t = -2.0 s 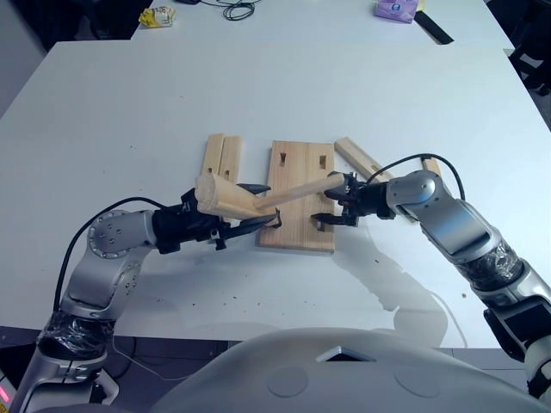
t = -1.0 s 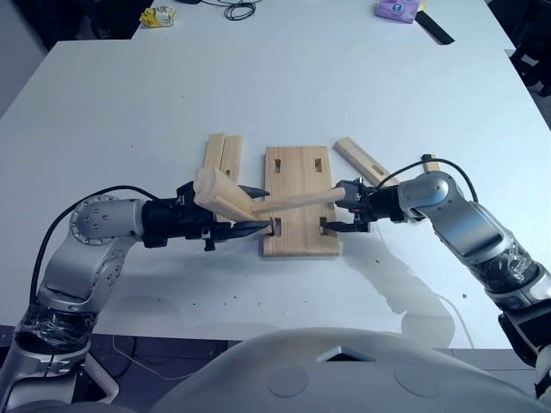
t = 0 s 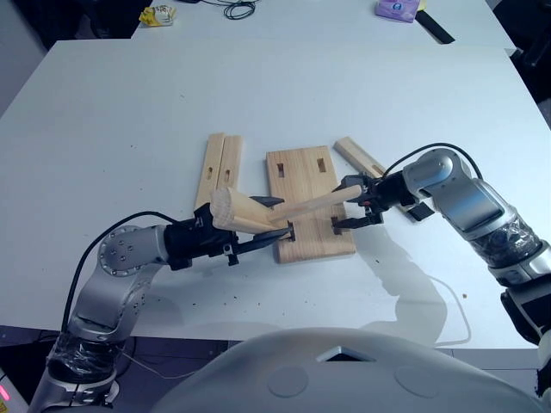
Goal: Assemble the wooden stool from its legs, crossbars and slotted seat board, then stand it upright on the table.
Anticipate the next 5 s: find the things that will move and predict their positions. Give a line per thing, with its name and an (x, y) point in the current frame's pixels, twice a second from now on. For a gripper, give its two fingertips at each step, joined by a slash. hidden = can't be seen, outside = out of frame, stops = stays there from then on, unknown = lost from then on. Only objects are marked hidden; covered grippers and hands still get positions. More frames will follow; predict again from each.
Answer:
slotted wooden seat board: (308, 203) (310, 204) (307, 207) (306, 209) (300, 201) (294, 192) (296, 191) (303, 190) stops
wooden stool leg: (245, 215) (254, 220) (257, 217) (254, 224) (247, 210) (238, 195) (239, 198) (259, 199) stops
thin wooden crossbar: (315, 204) (322, 209) (322, 215) (319, 222) (310, 211) (301, 200) (302, 200) (317, 196) stops
wooden leg with black tip: (208, 182) (208, 182) (208, 182) (208, 182) (208, 184) (208, 185) (189, 182) stops
left gripper: (285, 200)/(293, 229) (291, 205)/(299, 234) (292, 208)/(296, 237) (290, 213)/(293, 243) (283, 203)/(285, 230) (275, 193)/(277, 218) (240, 210)/(251, 239) (231, 198)/(253, 221) (203, 178)/(237, 185) (197, 175)/(231, 179) (205, 180)/(233, 183)
right gripper: (332, 225)/(331, 193) (336, 224)/(332, 195) (332, 230)/(331, 201) (329, 232)/(330, 204) (322, 229)/(326, 200) (315, 224)/(323, 194) (321, 211)/(331, 185) (343, 170)/(361, 149) (343, 140)/(366, 126) (339, 131)/(364, 118) (336, 130)/(361, 117)

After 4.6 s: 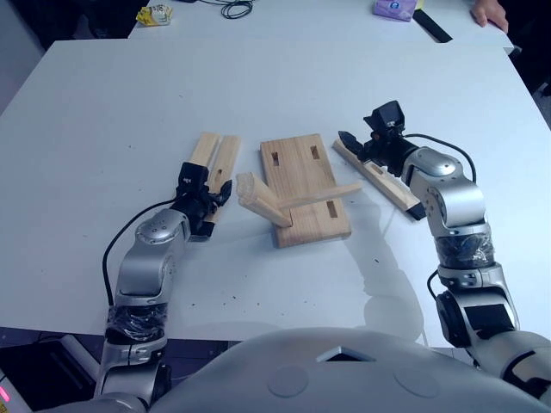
wooden leg with black tip: (217, 184) (221, 186) (222, 185) (223, 173) (233, 134) (244, 95) (260, 66) (255, 71) (252, 81) (264, 92) (273, 89)
left gripper: (198, 176)/(232, 180) (207, 181)/(233, 184) (213, 181)/(233, 183) (215, 168)/(234, 170) (228, 120)/(248, 131) (241, 72)/(262, 92) (257, 46)/(282, 73) (265, 76)/(290, 108) (271, 96)/(291, 133) (277, 105)/(292, 144) (275, 103)/(287, 141)
right gripper: (338, 131)/(363, 118) (335, 130)/(360, 117) (332, 129)/(357, 117) (327, 121)/(352, 109) (313, 88)/(333, 74) (299, 54)/(314, 39) (275, 25)/(281, 6) (254, 50)/(259, 15) (252, 100)/(256, 48) (258, 140)/(253, 82) (256, 124)/(251, 79)

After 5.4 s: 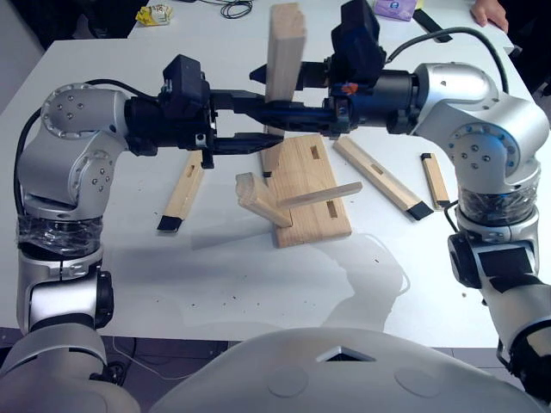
wooden stool leg: (263, 200) (263, 200) (263, 200) (263, 200) (263, 200) (263, 200) (263, 200) (253, 199) (238, 199) (235, 197) (234, 196)
thin wooden crossbar: (320, 195) (320, 195) (320, 195) (320, 195) (320, 195) (320, 195) (320, 195) (313, 198) (302, 203) (299, 201) (298, 200)
wooden leg with black tip: (281, 86) (289, 77) (297, 69) (301, 62) (308, 60) (384, 92) (401, 126) (400, 153) (382, 165) (379, 169) (375, 176)
left gripper: (274, 102)/(283, 139) (269, 91)/(281, 129) (265, 79)/(279, 120) (259, 61)/(274, 111) (200, 47)/(225, 94) (139, 120)/(177, 134) (192, 178)/(223, 198) (226, 208)/(255, 230) (232, 203)/(263, 224) (229, 202)/(258, 223) (226, 200)/(254, 221)
right gripper: (254, 112)/(249, 76) (259, 94)/(260, 61) (264, 77)/(270, 46) (268, 66)/(277, 35) (277, 62)/(288, 32) (358, 105)/(364, 79) (375, 144)/(372, 117) (375, 172)/(368, 144) (358, 181)/(355, 154) (353, 182)/(355, 156) (350, 189)/(351, 163)

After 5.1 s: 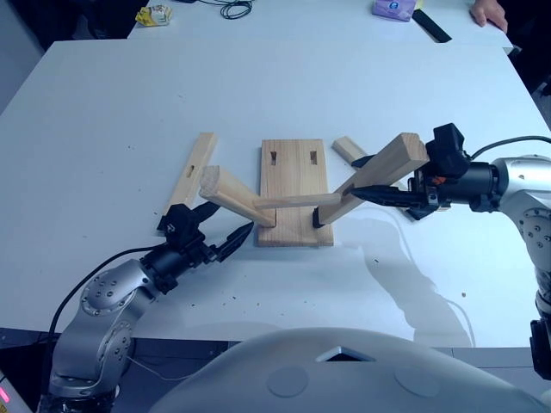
slotted wooden seat board: (294, 192) (294, 192) (296, 192) (295, 193) (294, 191) (296, 184) (297, 178) (296, 175) (296, 174) (300, 169) (300, 167)
wooden stool leg: (234, 196) (234, 196) (236, 197) (237, 198) (240, 195) (241, 185) (240, 175) (238, 168) (237, 163) (242, 158) (240, 151)
thin wooden crossbar: (298, 200) (298, 200) (299, 202) (301, 202) (301, 199) (300, 191) (298, 183) (296, 178) (294, 175) (297, 170) (294, 166)
wooden leg with black tip: (375, 177) (374, 173) (374, 178) (371, 185) (365, 187) (359, 180) (353, 172) (349, 167) (347, 165) (349, 160) (344, 158)
left gripper: (226, 200)/(254, 221) (223, 200)/(251, 222) (219, 198)/(248, 219) (217, 194)/(248, 217) (220, 187)/(251, 213) (220, 179)/(251, 204) (216, 174)/(248, 195) (187, 152)/(225, 164) (168, 128)/(209, 139) (189, 133)/(229, 146) (187, 124)/(227, 137)
right gripper: (350, 191)/(350, 164) (348, 185)/(350, 158) (347, 192)/(350, 165) (344, 199)/(347, 171) (338, 202)/(341, 173) (332, 194)/(336, 166) (327, 186)/(331, 159) (323, 181)/(328, 155) (321, 180)/(325, 154) stops

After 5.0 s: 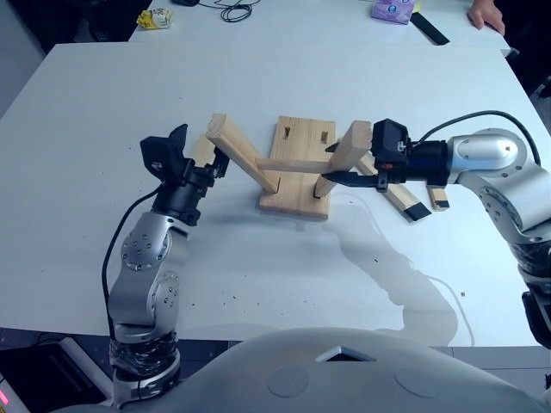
slotted wooden seat board: (300, 167) (300, 165) (312, 162) (316, 182) (314, 172) (313, 162) (308, 157) (308, 157) (308, 157) stops
wooden stool leg: (240, 151) (242, 149) (255, 141) (268, 172) (266, 154) (265, 136) (248, 131) (248, 131) (247, 131) (246, 132) (247, 135)
thin wooden crossbar: (294, 166) (295, 163) (307, 158) (323, 184) (318, 169) (313, 155) (304, 151) stops
wooden leg with black tip: (344, 158) (344, 157) (355, 153) (380, 172) (371, 161) (362, 150) (354, 147) stops
left gripper: (187, 124)/(227, 137) (186, 108)/(226, 121) (249, 150)/(289, 158) (260, 180)/(299, 195) (262, 117)/(312, 136) (263, 53)/(325, 77) (269, 86)/(311, 101) (292, 113)/(309, 117) (298, 39)/(304, 40) (293, 140)/(300, 141) outside
right gripper: (321, 176)/(325, 150) (320, 173)/(325, 148) (331, 169)/(336, 145) (354, 192)/(353, 167) (346, 179)/(348, 155) (338, 165)/(343, 143) (329, 162)/(335, 139) stops

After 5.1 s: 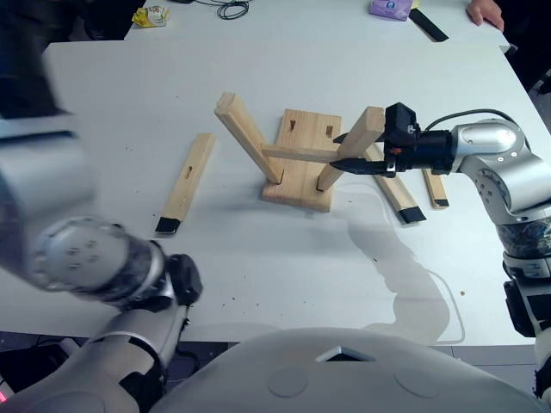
wooden stool leg: (247, 136) (251, 146) (251, 146) (252, 146) (253, 146) (254, 145) (256, 144) (255, 140) (254, 135) stops
wooden leg with black tip: (353, 147) (359, 145) (359, 147) (360, 147) (360, 147) (362, 148) (364, 151) (361, 154) (357, 156) stops
left gripper: outside (0, 17)/(4, 20) (30, 53)/(35, 54) (47, 69)/(52, 70) (65, 85)/(69, 85) (75, 96)/(80, 96) (76, 100)/(81, 101) (122, 110)/(126, 111) (178, 122)/(182, 123) (206, 122)/(211, 123) (216, 115)/(221, 117)
right gripper: (330, 163)/(332, 141) (337, 163)/(337, 141) (341, 171)/(346, 137) (329, 115)/(347, 84) (316, 59)/(348, 32) (312, 40)/(350, 12) (319, 78)/(354, 41) (328, 95)/(360, 65) (338, 107)/(366, 87) (363, 104)/(385, 89) (398, 91)/(413, 78)

